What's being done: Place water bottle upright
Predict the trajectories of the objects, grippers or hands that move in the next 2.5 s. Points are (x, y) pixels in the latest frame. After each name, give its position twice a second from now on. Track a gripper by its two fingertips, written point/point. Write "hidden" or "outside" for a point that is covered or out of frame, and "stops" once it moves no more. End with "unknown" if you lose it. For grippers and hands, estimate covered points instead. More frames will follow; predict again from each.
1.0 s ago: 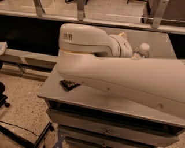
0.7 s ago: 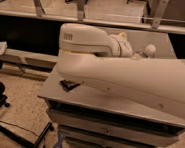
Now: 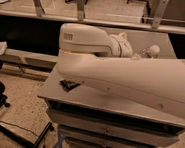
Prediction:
clear plastic water bottle with white cap: (139, 59) (139, 59) (139, 59) (140, 61) (142, 64) (144, 64)
robot gripper: (132, 51)/(136, 62) (132, 51)/(137, 62) (132, 51)/(137, 62) (130, 48)/(137, 62) (126, 39)/(139, 64) (125, 38)/(139, 64)

